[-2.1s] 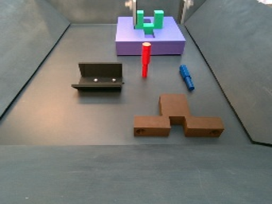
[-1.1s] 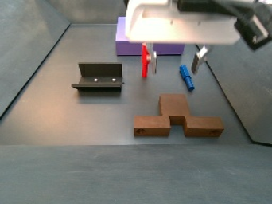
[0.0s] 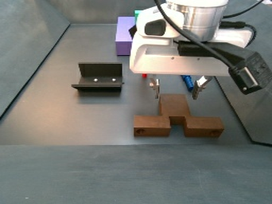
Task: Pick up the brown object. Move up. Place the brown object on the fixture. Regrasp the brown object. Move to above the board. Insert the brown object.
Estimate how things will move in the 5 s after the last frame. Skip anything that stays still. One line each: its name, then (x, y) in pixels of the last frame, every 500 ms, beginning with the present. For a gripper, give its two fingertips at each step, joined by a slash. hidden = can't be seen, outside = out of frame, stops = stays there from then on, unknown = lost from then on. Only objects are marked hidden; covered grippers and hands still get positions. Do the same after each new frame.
brown T-shaped block: (177, 118) (177, 118) (177, 118) (177, 118) (178, 119) (178, 118) (180, 115) (181, 103) (157, 98) (137, 94) (123, 88)
gripper: (156, 95)/(191, 97) (154, 100)/(188, 101) (154, 103)/(187, 104) (164, 104)/(179, 105) (165, 106)/(180, 106) (165, 106)/(180, 106) (166, 96)/(182, 96) (164, 88)/(181, 88) (148, 81)/(165, 83) (133, 76)/(149, 79) (119, 66)/(136, 70)

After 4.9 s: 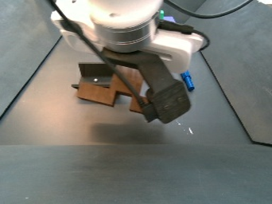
brown T-shaped block: (125, 90) (116, 81) (111, 75) (105, 69) (101, 65) (94, 65) (95, 65) (98, 67) (101, 69) (102, 71) (102, 71)
gripper: (122, 69)/(138, 73) (114, 55)/(130, 59) (107, 50)/(124, 52) (100, 42)/(116, 44) (95, 41)/(110, 42) (86, 44)/(100, 45) (87, 45)/(101, 45) (91, 46)/(105, 46) (95, 53)/(108, 53) (85, 51)/(116, 51) (79, 45)/(112, 45)

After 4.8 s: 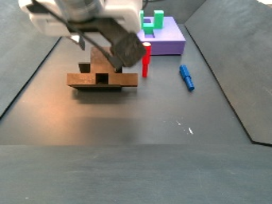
gripper: (83, 46)/(115, 46) (74, 44)/(107, 43) (69, 44)/(103, 43) (66, 43)/(100, 43) (77, 40)/(112, 41) (82, 39)/(116, 41) (84, 50)/(117, 51) (79, 53)/(111, 54) (83, 60)/(113, 60) (85, 61)/(115, 62) (92, 62)/(110, 62)

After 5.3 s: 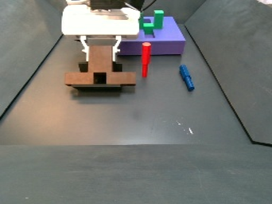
brown T-shaped block: (100, 70) (102, 70) (104, 69) (99, 45) (94, 18) hidden hidden hidden hidden hidden hidden
gripper: (94, 62)/(108, 62) (95, 62)/(109, 62) (98, 62)/(111, 62) (92, 41)/(107, 41) outside outside outside outside outside outside outside

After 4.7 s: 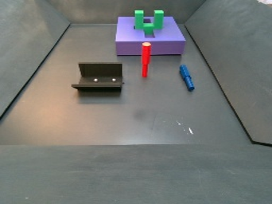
brown T-shaped block: hidden hidden hidden hidden (151, 1) (150, 3) (151, 6) (152, 12) (152, 14) (148, 18) (149, 19)
gripper: outside outside outside outside outside outside outside outside/(151, 0) outside/(150, 2) (146, 4)/(147, 7) (147, 7)/(148, 10)

